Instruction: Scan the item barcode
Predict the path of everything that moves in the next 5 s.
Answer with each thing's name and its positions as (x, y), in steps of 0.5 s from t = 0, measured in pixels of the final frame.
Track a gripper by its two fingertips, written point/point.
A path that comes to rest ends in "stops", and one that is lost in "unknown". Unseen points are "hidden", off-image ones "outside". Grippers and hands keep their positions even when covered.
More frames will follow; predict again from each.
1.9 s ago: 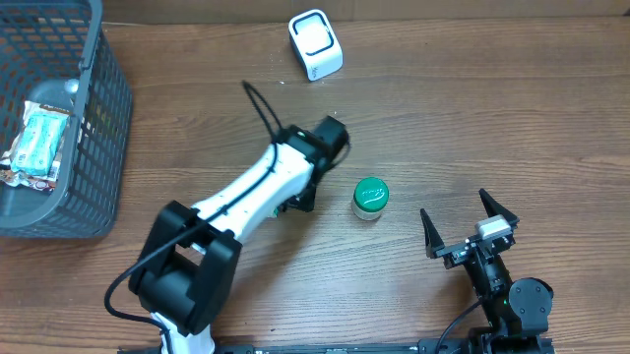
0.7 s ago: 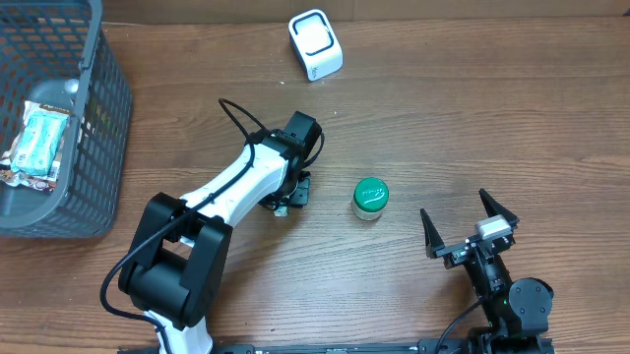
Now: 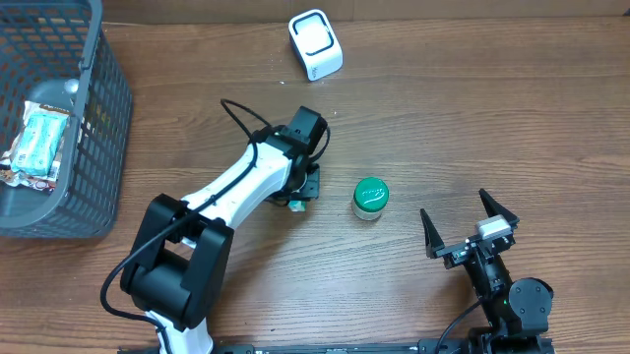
small teal box: (298, 192) (319, 203) stops
robot's left gripper: (295, 192)/(304, 192) (312, 201)/(322, 202) (303, 200)/(328, 201) (286, 118)/(315, 120) (172, 18)/(215, 15) (29, 15)/outside outside/(22, 34) (36, 94)/(76, 76) (62, 114)/(98, 100) (76, 114)/(93, 107) (73, 108)/(87, 103)

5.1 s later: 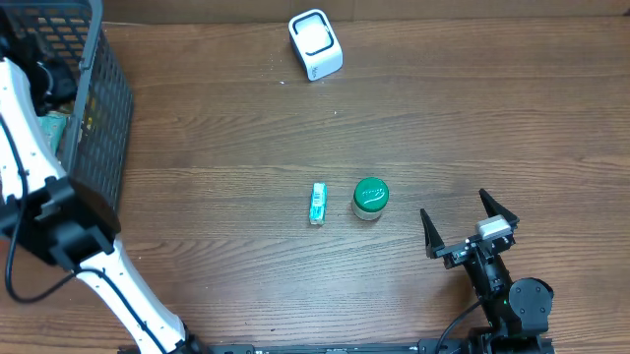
yellow bottle with silver cap: (77, 99) (32, 56) (118, 78) (233, 115) (289, 155) hidden hidden hidden (294, 171) stops
robot's left gripper: (60, 99)/(73, 93) outside/(12, 53) (97, 83)/(116, 76) (221, 111)/(238, 110) (280, 154)/(295, 154) (286, 171)/(300, 172) (283, 172)/(301, 173) (275, 170)/(310, 171) (264, 130)/(298, 136) (174, 110)/(211, 111) outside/(56, 65)

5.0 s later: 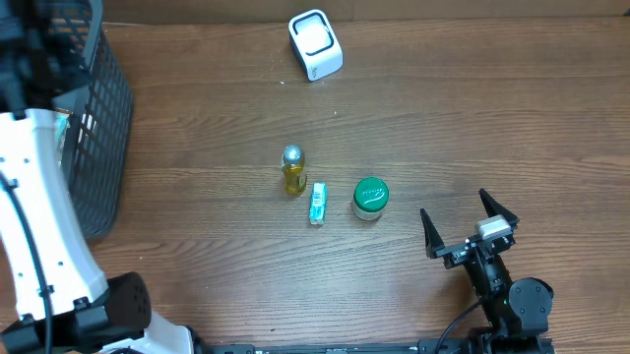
beige and brown snack pouch: (43, 148) (43, 148) (43, 148) (43, 148) (43, 148) (42, 148) (40, 147) (30, 129) (2, 75) (37, 87) (109, 103)
flat teal packet: (39, 142) (39, 142) (39, 142) (41, 143) (41, 143) (40, 142) (36, 140) (20, 126) hidden (28, 95) (84, 102)
robot's left gripper: (11, 87)/(63, 66) outside outside/(41, 131) (21, 150)/(71, 143) (21, 144)/(71, 139) (30, 150)/(77, 145) (42, 150)/(56, 148) (14, 127)/(27, 122) outside (14, 89)/(24, 81) (113, 107)/(126, 100)

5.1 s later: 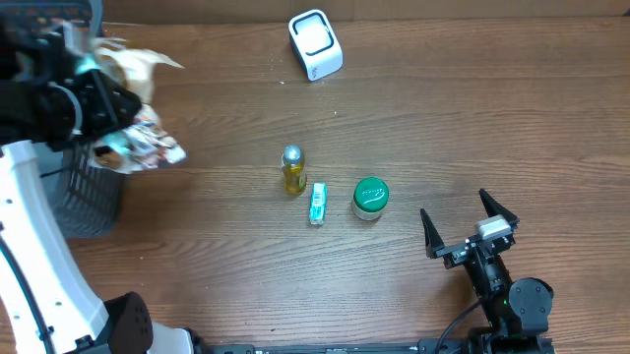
beige and brown snack pouch: (128, 107) (201, 137) (231, 178) (236, 198) (239, 209) (239, 209) (239, 208) (239, 206) (236, 205) stops
flat teal packet: (102, 104) (187, 131) (225, 177) (236, 197) (243, 208) (242, 209) (239, 208) (238, 206) stops
robot's left gripper: (133, 112)/(145, 106) (203, 142)/(213, 139) (225, 180)/(237, 177) (238, 207)/(250, 205) (231, 208)/(250, 205) (222, 208)/(257, 202) (221, 209)/(250, 205) (221, 200)/(247, 196) (215, 201)/(241, 196) (211, 191)/(240, 185) (227, 192)/(235, 191)

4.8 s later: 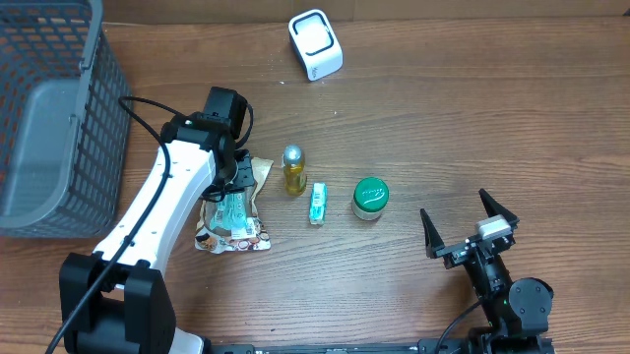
robot's left gripper: (226, 186)/(234, 185) (227, 204)/(238, 202) (219, 204)/(243, 200) (212, 189)/(254, 185) (214, 196)/(261, 193) (224, 199)/(248, 197) (219, 197)/(244, 196) (200, 199)/(229, 194) (169, 203)/(216, 191) stops

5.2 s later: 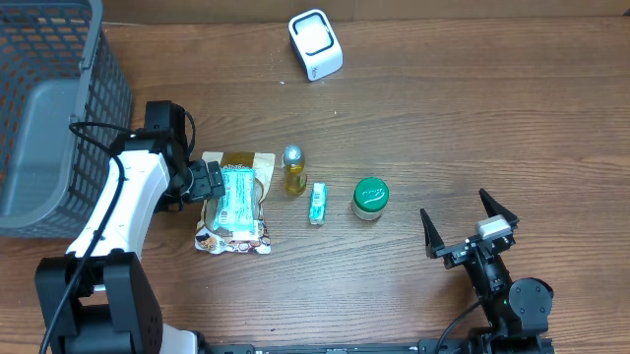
robot's right gripper: (417, 210)/(468, 193) (419, 206)/(472, 189) (415, 212)/(465, 196) (429, 210)/(486, 192) (431, 192)/(487, 180) (405, 191)/(439, 184) (398, 192)/(433, 195) (356, 204)/(404, 198) (352, 203)/(398, 195) (351, 205)/(395, 197) (355, 199)/(399, 195)

